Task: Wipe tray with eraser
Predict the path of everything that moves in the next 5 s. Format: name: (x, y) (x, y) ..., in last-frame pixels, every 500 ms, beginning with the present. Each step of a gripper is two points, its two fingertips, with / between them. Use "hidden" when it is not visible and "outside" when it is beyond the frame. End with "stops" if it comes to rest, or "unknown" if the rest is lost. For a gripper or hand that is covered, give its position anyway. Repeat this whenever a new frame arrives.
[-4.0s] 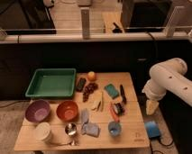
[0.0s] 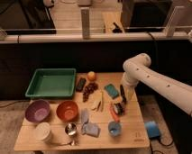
robot's right gripper: (127, 98)/(121, 80) (127, 97)/(121, 80) (124, 93)/(121, 84) (117, 90)/(110, 76) (108, 83)/(99, 68) (100, 78)/(89, 64) (94, 77)/(83, 65) (92, 79)/(80, 66) (91, 80)/(79, 67) (89, 80)/(77, 68) (86, 79)/(77, 70)

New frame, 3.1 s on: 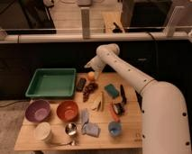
robot's right gripper: (94, 77)/(84, 66) (91, 80)/(79, 67) (90, 80)/(78, 68) (88, 80)/(77, 68) (86, 79)/(77, 70) (85, 80)/(76, 71) (84, 82)/(75, 74) (84, 83)/(75, 75) (84, 84)/(75, 76) (84, 85)/(75, 77) (84, 85)/(75, 78)

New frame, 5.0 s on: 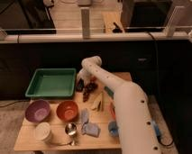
black eraser: (80, 85) (80, 84) (81, 83) (81, 80) (79, 78) (77, 76) (70, 77) (64, 79) (60, 82) (57, 84) (58, 85)
robot's right gripper: (84, 85)/(75, 78) (80, 82)/(78, 81) (83, 81)/(81, 79) (87, 79)/(83, 76) (88, 76)/(84, 72) (84, 74)/(80, 70) (72, 76)/(68, 73) (67, 78)/(62, 75) (62, 80)/(57, 77) (60, 81)/(56, 79) (60, 83)/(56, 81)

